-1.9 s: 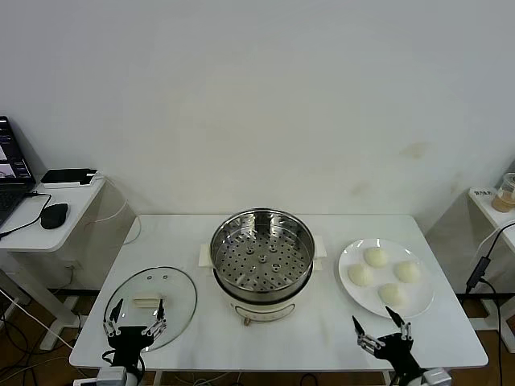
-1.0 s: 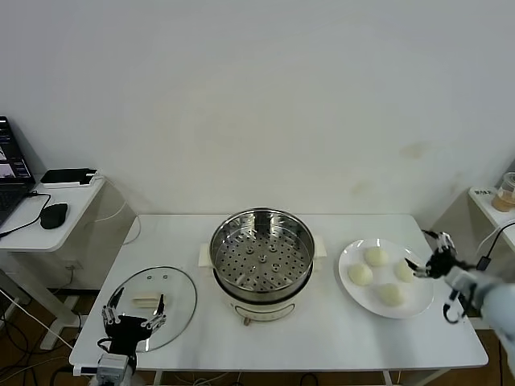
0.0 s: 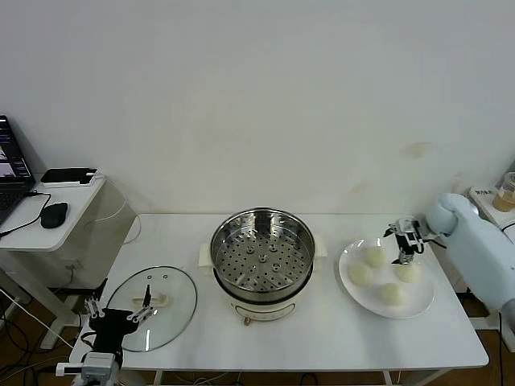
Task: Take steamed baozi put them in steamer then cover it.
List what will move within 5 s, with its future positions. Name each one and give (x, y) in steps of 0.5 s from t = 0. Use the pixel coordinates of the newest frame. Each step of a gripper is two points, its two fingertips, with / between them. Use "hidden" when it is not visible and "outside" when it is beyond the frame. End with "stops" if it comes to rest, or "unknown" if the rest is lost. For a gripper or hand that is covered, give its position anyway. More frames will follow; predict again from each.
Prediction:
white baozi: (376, 257) (376, 257) (376, 257) (379, 246) (383, 236) (337, 229) (290, 221) (271, 224) (259, 230) stops
robot's left gripper: (107, 280)/(148, 286) (102, 280)/(143, 285) (101, 279)/(142, 285) (101, 279)/(142, 285) (107, 277)/(148, 284) (110, 277)/(150, 284) (105, 278)/(145, 285) (100, 278)/(141, 284) (97, 277)/(139, 282) (97, 273)/(139, 280) (103, 266)/(145, 274)
robot's right gripper: (385, 239)/(392, 265) (379, 244)/(386, 268) (376, 247)/(382, 269) (379, 250)/(384, 265) (383, 225)/(388, 242) (343, 191)/(350, 210) (280, 211)/(292, 227) (254, 226)/(270, 236) (252, 224)/(272, 233) (255, 215)/(280, 231) (325, 205)/(342, 232)

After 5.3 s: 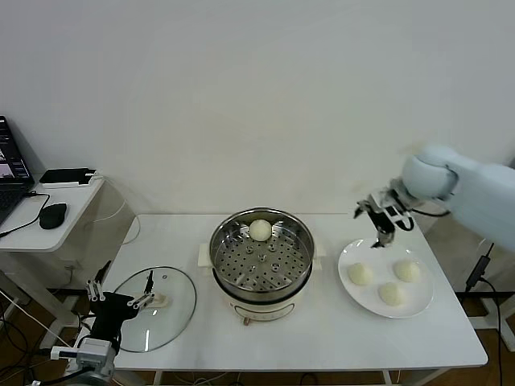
white baozi: (360, 274) (360, 274) (360, 274) (360, 274) (360, 274) (350, 252) (337, 225) (320, 207) (288, 223) (255, 240) (236, 250)
robot's left gripper: (109, 264)/(149, 273) (105, 265)/(146, 273) (100, 267)/(141, 276) (98, 269)/(139, 277) (96, 270)/(137, 277) (97, 268)/(139, 276) (103, 264)/(144, 273) (102, 261)/(143, 270) (95, 259)/(137, 267) stops
robot's right gripper: (363, 224)/(377, 253) (379, 251)/(389, 279) (367, 258)/(376, 284) (359, 261)/(367, 286) (360, 264)/(366, 286) (365, 260)/(372, 280) (367, 219)/(374, 240) (301, 195)/(307, 219) (246, 221)/(249, 244) (238, 234)/(240, 257) (241, 230)/(244, 257)

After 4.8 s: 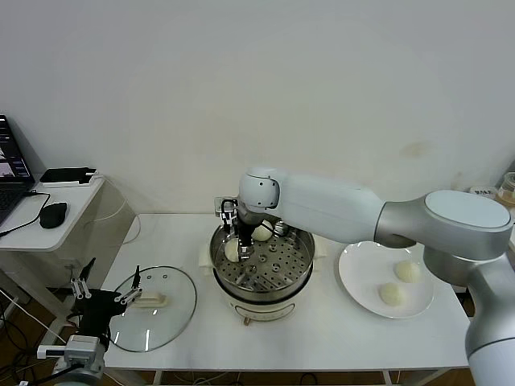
white baozi: (393, 294) (393, 294) (393, 294) (393, 294) (393, 294) (393, 294) (392, 293) (393, 283) (380, 250) (339, 229) (290, 245)
robot's left gripper: (93, 260)/(136, 267) (96, 258)/(138, 266) (104, 258)/(144, 267) (104, 262)/(144, 271) (101, 265)/(142, 274) (97, 266)/(137, 275) (96, 266)/(136, 274) (95, 265)/(135, 273) (94, 261)/(135, 270) (92, 260)/(134, 268) (82, 262)/(125, 270)
robot's right gripper: (239, 234)/(241, 261) (258, 216)/(265, 243) (330, 210)/(341, 239) (386, 245)/(398, 275) (404, 270)/(415, 299) (395, 276)/(404, 305) (389, 281)/(396, 306) (392, 280)/(397, 299) (379, 236)/(384, 256) (325, 209)/(333, 231) (275, 235)/(289, 255)

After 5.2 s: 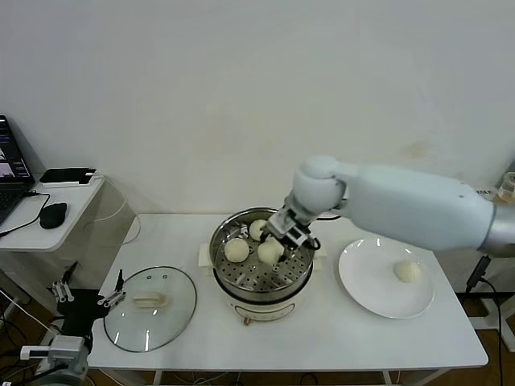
white baozi: (270, 252) (261, 268) (257, 275) stops
white baozi: (407, 271) (407, 271) (407, 271) (407, 271) (407, 271) (407, 271) (407, 271) (407, 271) (407, 271) (408, 268) (407, 255)
robot's left gripper: (76, 264)/(120, 270) (74, 265)/(118, 271) (72, 265)/(116, 271) (73, 263)/(117, 269) (85, 259)/(127, 267) (89, 263)/(131, 272) (85, 266)/(127, 274) stops
robot's right gripper: (261, 246)/(277, 264) (248, 264)/(268, 277) (247, 268)/(274, 283) (267, 228)/(291, 251) (348, 216)/(362, 245) (399, 241)/(409, 270) (413, 247)/(420, 274) (408, 258)/(413, 284) (409, 261)/(413, 286) (409, 264)/(411, 281) (414, 248)/(418, 266)

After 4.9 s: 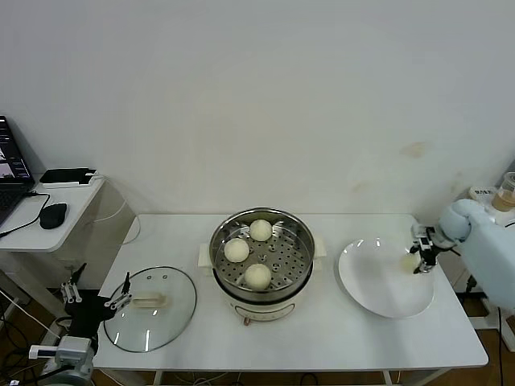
white baozi: (411, 263) (392, 222) (339, 228) (288, 243) (286, 252) stops
robot's left gripper: (84, 265)/(126, 273) (91, 263)/(132, 271) (90, 262)/(131, 270) (83, 260)/(126, 268) (81, 259)/(124, 267) (81, 259)/(124, 267) (86, 260)/(128, 267) (94, 264)/(135, 271) (105, 269)/(138, 283) (131, 285)/(139, 306) (146, 289)/(147, 309)
robot's right gripper: (414, 254)/(417, 272) (387, 211)/(391, 230) (312, 206)/(316, 227) (285, 234)/(288, 255) (289, 244)/(292, 263) (290, 230)/(293, 258) (289, 208)/(286, 238) (299, 182)/(280, 210) (428, 242)/(392, 249) (477, 296)/(436, 295) (487, 312)/(445, 309)

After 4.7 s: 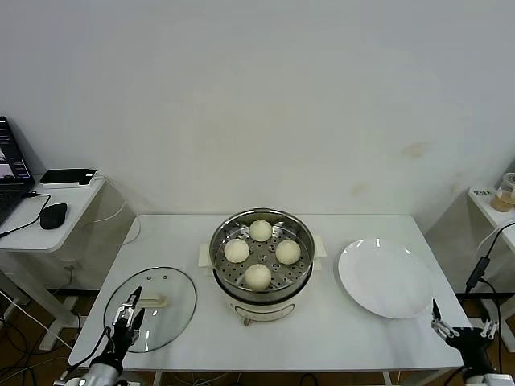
glass lid with cream handle: (150, 309) (150, 309) (150, 309) (150, 309) (146, 307) (139, 299) (131, 267) (152, 238) (211, 224) (252, 236) (261, 243)
robot's left gripper: (139, 289)/(143, 309) (149, 287)/(148, 308) (146, 279)/(144, 299) (146, 270)/(145, 290) (146, 276)/(146, 286) (140, 272)/(140, 274) (116, 233)/(117, 235) (137, 203)/(138, 205) (206, 190)/(207, 192) (251, 200)/(251, 203) (258, 207)/(258, 209)
robot's right gripper: (481, 304)/(440, 302) (490, 317)/(447, 313) (487, 324)/(444, 320) (483, 326)/(441, 323) (483, 324)/(441, 321) (481, 319)/(439, 318) (473, 314)/(432, 314) (461, 310)/(421, 311) (442, 306)/(404, 309) (426, 306)/(390, 310) (416, 307)/(381, 313)

